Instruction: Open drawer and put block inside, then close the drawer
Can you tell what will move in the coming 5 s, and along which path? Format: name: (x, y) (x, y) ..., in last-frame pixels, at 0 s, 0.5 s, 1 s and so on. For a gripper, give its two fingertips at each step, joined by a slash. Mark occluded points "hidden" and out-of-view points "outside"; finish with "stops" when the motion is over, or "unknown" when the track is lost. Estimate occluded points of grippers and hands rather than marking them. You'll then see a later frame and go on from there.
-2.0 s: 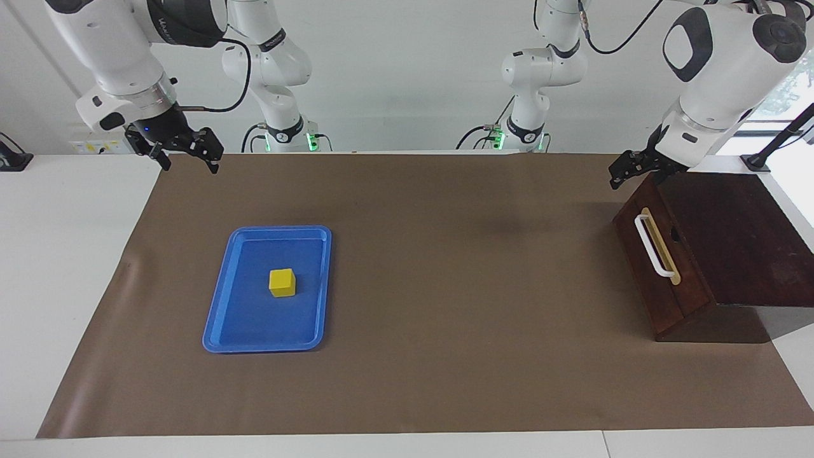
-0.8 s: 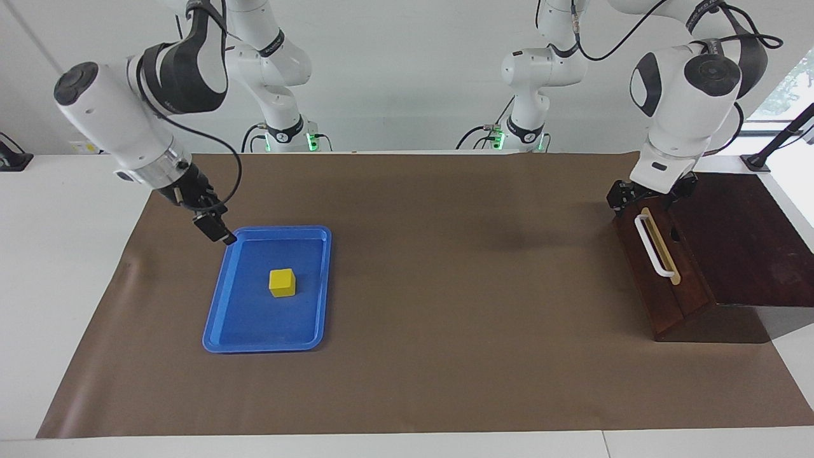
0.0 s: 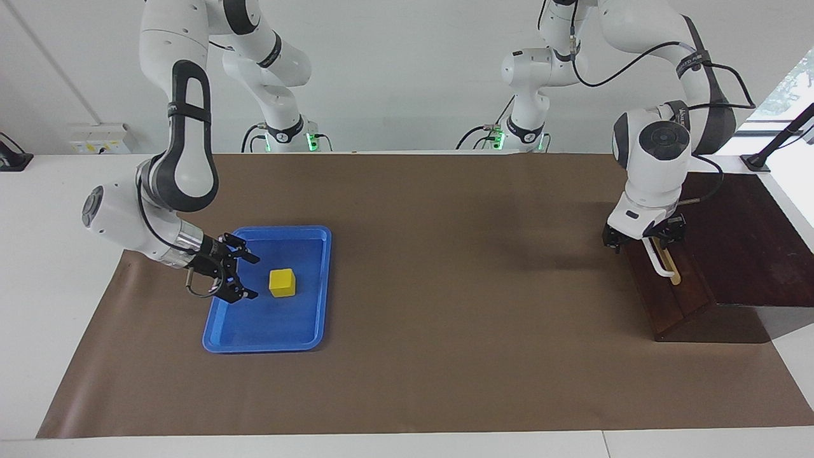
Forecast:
yellow block: (282, 282) (282, 282) (282, 282) (281, 281) (287, 275) (327, 271) (376, 263) (392, 261) (396, 261) stops
wooden drawer with white handle: (700, 251) (700, 251) (693, 251) (675, 250) (651, 249) (642, 249) stops
robot's left gripper: (619, 251)/(662, 247) (619, 256)/(661, 252) (614, 265)/(654, 260) (585, 270)/(624, 262) (559, 270)/(597, 260) (553, 269)/(590, 259) (560, 252)/(597, 238) (558, 249)/(574, 219) (541, 251)/(536, 216) (500, 254)/(493, 220) (466, 260)/(463, 226)
robot's right gripper: (257, 263)/(256, 295) (269, 270)/(270, 301) (277, 274)/(278, 304) (282, 278)/(283, 296) (279, 275)/(281, 291) (336, 267)/(337, 287) (388, 256)/(390, 277) (394, 256)/(395, 277) stops

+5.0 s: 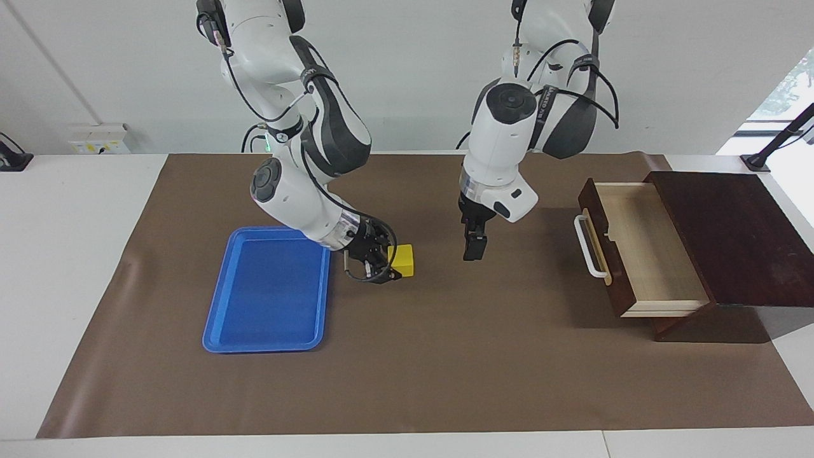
yellow block: (401, 261) (406, 258) (406, 258) (404, 260) (404, 260) (404, 260) (405, 259) (413, 256) (499, 249) (583, 241) (645, 242)
robot's left gripper: (468, 259)/(465, 225) (441, 285)/(436, 251) (427, 282)/(422, 248) (419, 278)/(415, 245) (417, 278)/(412, 244) (416, 274)/(413, 255) (416, 274)/(413, 255) (416, 272)/(414, 253) (517, 262)/(511, 240) (592, 255)/(587, 233) (668, 257)/(661, 236)
robot's right gripper: (396, 256)/(398, 276) (401, 254)/(403, 274) (401, 255)/(403, 275) (401, 256)/(403, 276) (400, 256)/(402, 276) (401, 256)/(403, 276) (401, 256)/(403, 276) (400, 254)/(402, 275) (357, 258)/(354, 294) stops

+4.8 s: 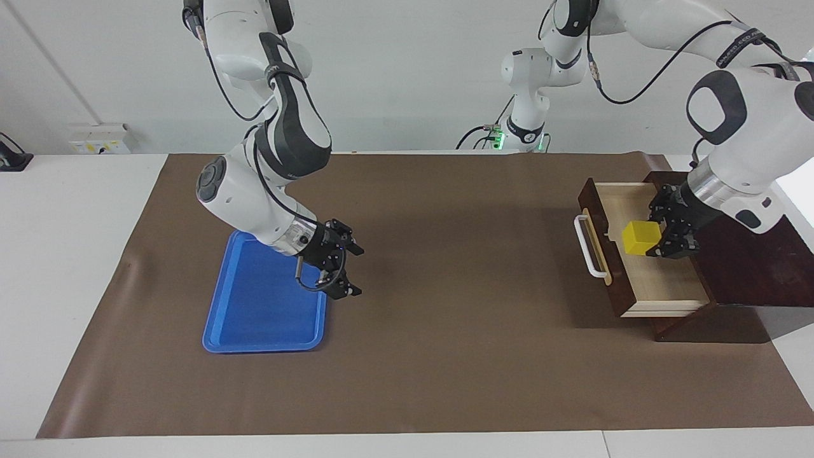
yellow block: (641, 238) (653, 249) (642, 244) (640, 248) (640, 248) (641, 248) (647, 247) (667, 250) hidden hidden hidden
wooden drawer with white handle: (642, 249) (642, 249) (642, 249) (642, 249) (642, 249) (642, 249) (650, 248) (671, 250) (698, 251) stops
robot's left gripper: (649, 253)/(643, 232) (665, 264)/(657, 244) (653, 258)/(646, 239) (655, 261)/(647, 239) (646, 262)/(636, 229) (592, 262)/(588, 229) (605, 259)/(601, 227) (647, 260)/(639, 228) (674, 257)/(664, 226) (671, 251)/(666, 220) (651, 209)/(666, 184)
robot's right gripper: (360, 255)/(358, 292) (342, 246)/(344, 281) (264, 208)/(285, 234) (208, 157)/(247, 170) (203, 145)/(249, 149) (194, 157)/(242, 157) (179, 170)/(225, 173) stops

